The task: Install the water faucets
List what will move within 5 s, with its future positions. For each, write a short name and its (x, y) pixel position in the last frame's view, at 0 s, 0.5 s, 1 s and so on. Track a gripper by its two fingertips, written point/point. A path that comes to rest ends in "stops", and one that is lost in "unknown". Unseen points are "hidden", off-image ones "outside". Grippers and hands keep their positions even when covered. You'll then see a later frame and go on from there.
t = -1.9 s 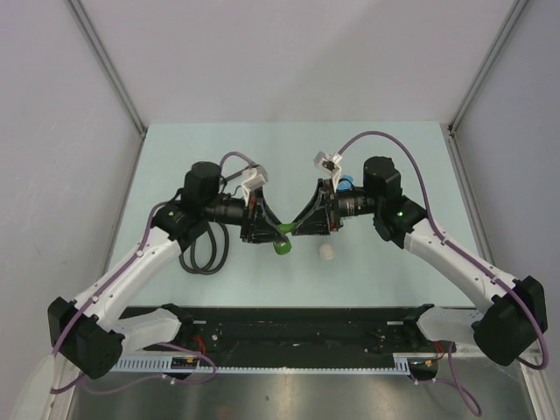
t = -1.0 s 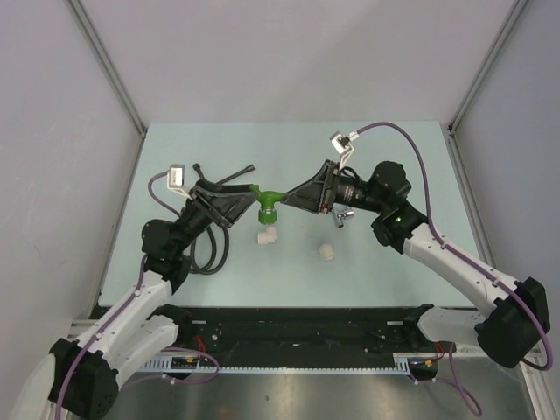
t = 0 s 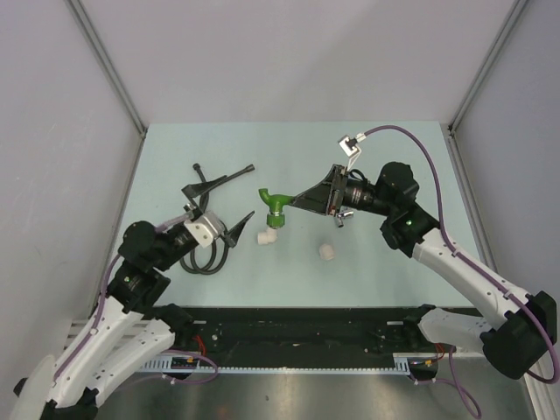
green faucet: (277, 207) (272, 203) (266, 199) (261, 199) (247, 203) (241, 215) (239, 222) (240, 223) (240, 223) (241, 223) (243, 216)
white elbow fitting: (326, 252) (326, 252) (326, 252) (326, 252) (326, 252) (326, 252) (326, 252) (326, 252) (326, 252) (324, 251) (314, 233)
robot's left gripper: (229, 177)/(254, 210) (234, 175)/(261, 197) (256, 179)/(263, 183) (260, 180)/(260, 180) (244, 184)/(244, 184) (228, 202)/(228, 200) (229, 208)/(230, 205) (230, 209)/(231, 206) stops
robot's right gripper: (290, 201)/(292, 200) (289, 198)/(290, 196) (277, 195)/(278, 193) (274, 195)/(275, 193) (281, 190)/(289, 188) (293, 209)/(312, 208) (312, 249)/(339, 244) (315, 255)/(334, 252) (317, 254)/(333, 251) (320, 251)/(331, 250) (302, 230)/(312, 230)

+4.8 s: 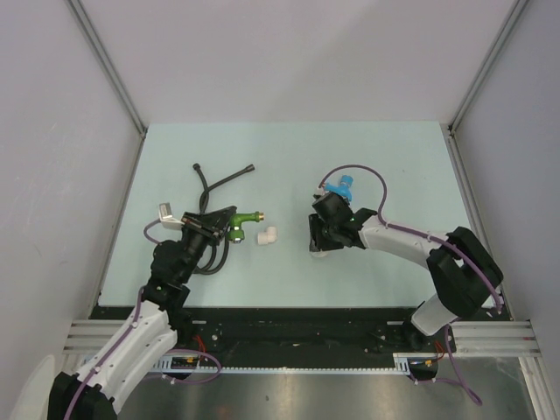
green faucet: (242, 223) (245, 202) (252, 174) (261, 156) (262, 163) (257, 174) (259, 175) (259, 174) (258, 172) stops
white elbow fitting: (319, 250) (303, 199) (305, 166) (312, 161) (308, 166) (304, 169) (303, 168) (301, 171) (301, 171) (301, 168) (301, 167)
robot's left gripper: (233, 209)/(233, 207) (235, 199)/(235, 196) (236, 157)/(235, 155) (260, 136)/(259, 134) (254, 145)/(254, 141) (251, 157)/(250, 152) (257, 159)/(257, 155) (256, 158)/(256, 154) (257, 157)/(257, 153) stops
robot's right gripper: (312, 248)/(323, 246) (287, 192)/(294, 191) (300, 161)/(300, 159) (312, 155)/(311, 152) (300, 180)/(299, 165) (299, 176)/(300, 159) (296, 174)/(297, 157) (295, 178)/(295, 161) (295, 179)/(296, 161) (294, 176)/(296, 158) (294, 173)/(296, 155)

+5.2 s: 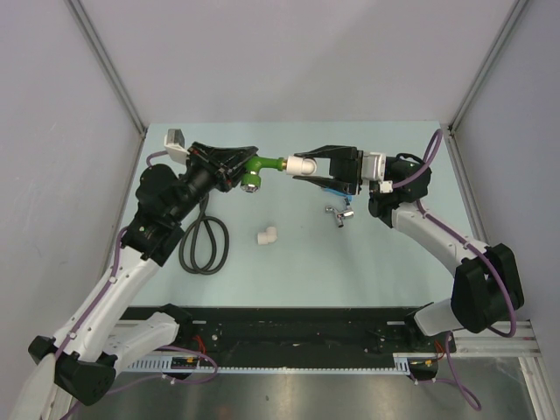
robot's left gripper: (257, 153)/(257, 149) (257, 152)/(257, 147) (254, 151)/(255, 148) (250, 150)/(250, 147) (249, 147)/(249, 144) (249, 145)/(249, 142) (248, 145)/(248, 144) (244, 146)/(245, 146) (244, 147)/(245, 149) (244, 154)/(247, 158) (248, 160)/(251, 166)
robot's right gripper: (294, 174)/(295, 156) (293, 173)/(294, 156) (292, 176)/(292, 158) (287, 172)/(287, 155) (286, 169)/(287, 152) (287, 167)/(287, 150) (287, 166)/(287, 150) (286, 166)/(285, 150) (286, 167)/(284, 153) (286, 170)/(283, 157) (286, 171)/(283, 161)

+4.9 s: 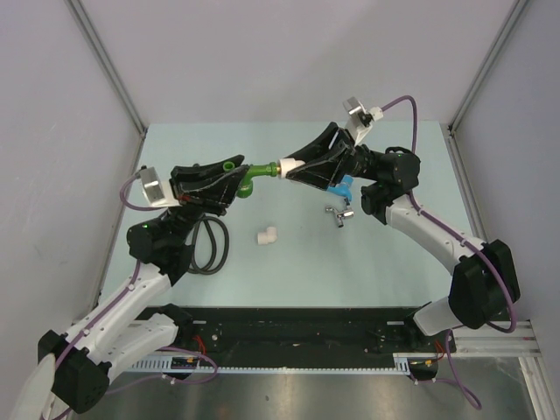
green faucet: (249, 175) (252, 178) (256, 178) (259, 178) (269, 174) (269, 174) (273, 179) (281, 186) (283, 184) (279, 182) (270, 182)
white elbow fitting: (293, 169) (295, 170) (296, 168) (297, 164) (304, 159) (302, 161) (307, 170) (319, 181) (322, 179) (319, 178) (310, 176)
robot's left gripper: (247, 159)/(250, 164) (251, 167)/(254, 173) (255, 170)/(259, 177) (258, 173)/(262, 180) (263, 166)/(267, 171) (263, 168)/(265, 169) (262, 166)/(263, 165) (276, 175)/(276, 172) (278, 171)/(278, 169) (276, 169)/(277, 167) (267, 170)/(268, 174)
robot's right gripper: (286, 171)/(282, 160) (287, 172)/(283, 163) (288, 167)/(285, 161) (288, 161)/(286, 159) (297, 145)/(296, 143) (304, 142)/(303, 135) (311, 167)/(323, 132) (313, 188)/(321, 150) (306, 197)/(310, 164) (302, 189)/(304, 169) (292, 184)/(293, 171)

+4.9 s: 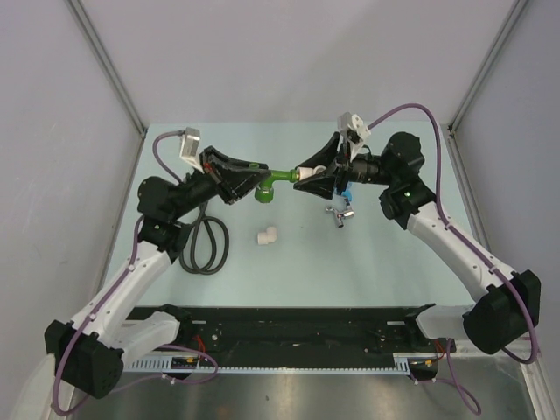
green faucet: (270, 181) (268, 187) (270, 188) (269, 189) (275, 188) (283, 187) (282, 189) (277, 189) (274, 190) (272, 184) (268, 169)
white elbow fitting: (311, 175) (302, 179) (302, 179) (305, 180) (313, 182) (323, 183) (321, 188) (316, 190) (312, 183) (309, 172) (305, 156)
robot's left gripper: (268, 167)/(270, 170) (265, 183)/(268, 190) (268, 185)/(270, 192) (268, 183)/(270, 189) (269, 166)/(271, 168) (281, 172)/(282, 170) (282, 174)/(282, 172) (276, 170)/(277, 171) (268, 185)/(270, 192) (267, 181)/(269, 188) (259, 161)/(261, 164)
robot's right gripper: (293, 185)/(294, 170) (289, 182)/(287, 177) (291, 177)/(289, 177) (322, 153)/(321, 144) (327, 186)/(341, 147) (309, 207)/(322, 167) (305, 207)/(312, 179) (296, 206)/(299, 191) (295, 202)/(294, 193) (295, 191)/(293, 187) (312, 175)/(317, 157)

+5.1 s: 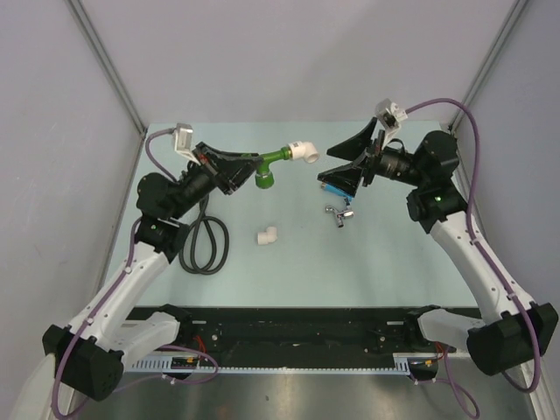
green faucet: (267, 165) (280, 174) (280, 178) (277, 184) (272, 192) (270, 200) (269, 200) (272, 180) (287, 178) (286, 181) (285, 186)
white elbow fitting: (304, 151) (318, 166) (319, 173) (317, 177) (312, 186) (308, 192) (308, 190) (309, 167) (324, 170) (322, 179) (325, 183)
robot's left gripper: (259, 155)/(261, 157) (273, 162)/(273, 161) (275, 166)/(274, 164) (273, 171)/(272, 169) (268, 179)/(269, 184) (268, 196)/(269, 203) (265, 195)/(267, 202) (266, 166)/(268, 169) (283, 163)/(284, 162) (286, 166)/(286, 165) (284, 167)/(285, 170)
robot's right gripper: (318, 175)/(327, 151) (317, 188)/(330, 150) (303, 191)/(312, 158) (300, 186)/(306, 166) (298, 191)/(300, 179) (296, 196)/(295, 192) (314, 172)/(316, 166) (335, 170)/(349, 142) (309, 186)/(325, 153) (307, 184)/(314, 168) (304, 195)/(308, 181)

